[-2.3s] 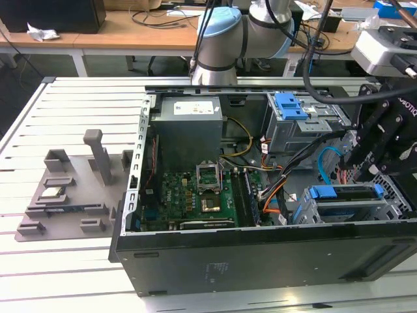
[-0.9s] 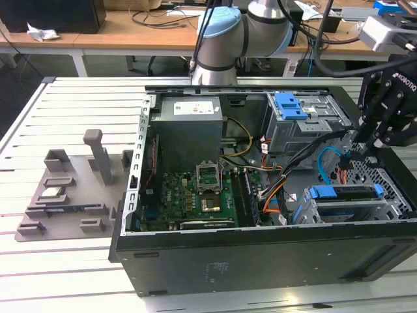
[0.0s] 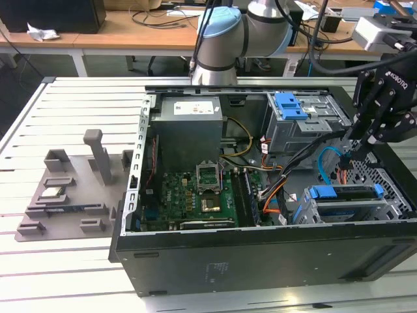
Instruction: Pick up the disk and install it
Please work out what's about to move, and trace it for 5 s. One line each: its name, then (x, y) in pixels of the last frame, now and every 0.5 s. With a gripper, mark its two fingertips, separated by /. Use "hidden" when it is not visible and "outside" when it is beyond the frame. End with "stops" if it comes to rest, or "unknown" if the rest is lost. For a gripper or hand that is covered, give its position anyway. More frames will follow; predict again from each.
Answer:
black power cable connector: (356, 157) (356, 157) (356, 157) (356, 157) (356, 157) (356, 157) (356, 157) (356, 157) (355, 158) (358, 162) (362, 170)
gripper: (352, 137)/(360, 149) (350, 137)/(357, 148) (347, 139)/(355, 150) (350, 140)/(357, 151) (353, 142)/(361, 153) (355, 146)/(363, 158) (354, 148)/(362, 159) (354, 148)/(362, 159) (357, 152)/(359, 155) (357, 154)/(359, 157) (363, 165)/(365, 168)

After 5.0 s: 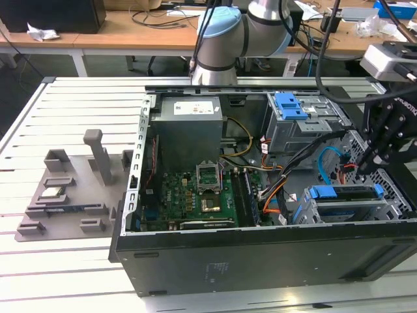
black power cable connector: (362, 170) (361, 174) (361, 178) (361, 182) stops
gripper: (363, 165)/(365, 168) (367, 173)/(369, 177) (366, 175)/(368, 178) (364, 177)/(366, 180) (360, 178)/(362, 182) (358, 179)/(360, 182) (357, 180)/(359, 183) (356, 181)/(358, 185) (355, 178)/(360, 186) (364, 170)/(366, 173) (368, 167)/(368, 167)

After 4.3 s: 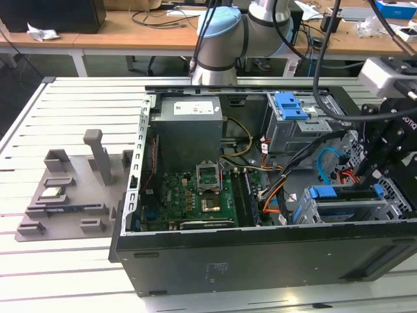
gripper: (359, 173)/(365, 180) (368, 168)/(368, 168) (368, 167)/(368, 167) (368, 167)/(369, 167) (364, 161)/(372, 171) (350, 151)/(357, 161) (344, 152)/(351, 161) (340, 153)/(348, 162) (339, 153)/(347, 163) (342, 157)/(344, 160) (346, 167)/(349, 170)

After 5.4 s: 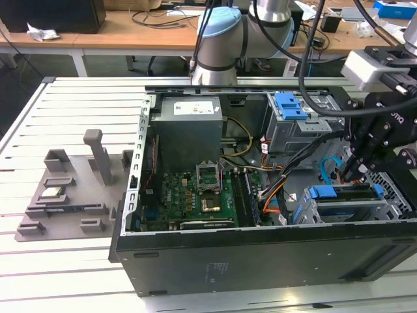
gripper: (347, 171)/(349, 175) (350, 175)/(352, 179) (349, 178)/(351, 181) (348, 180)/(351, 183) (347, 180)/(350, 183) (347, 181)/(349, 184) stops

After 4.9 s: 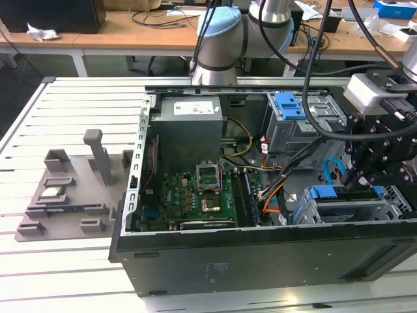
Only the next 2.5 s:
gripper: (348, 183)/(350, 186) (347, 179)/(353, 186) (354, 172)/(354, 173) (363, 156)/(363, 156) (367, 149)/(367, 149) (367, 149)/(367, 149)

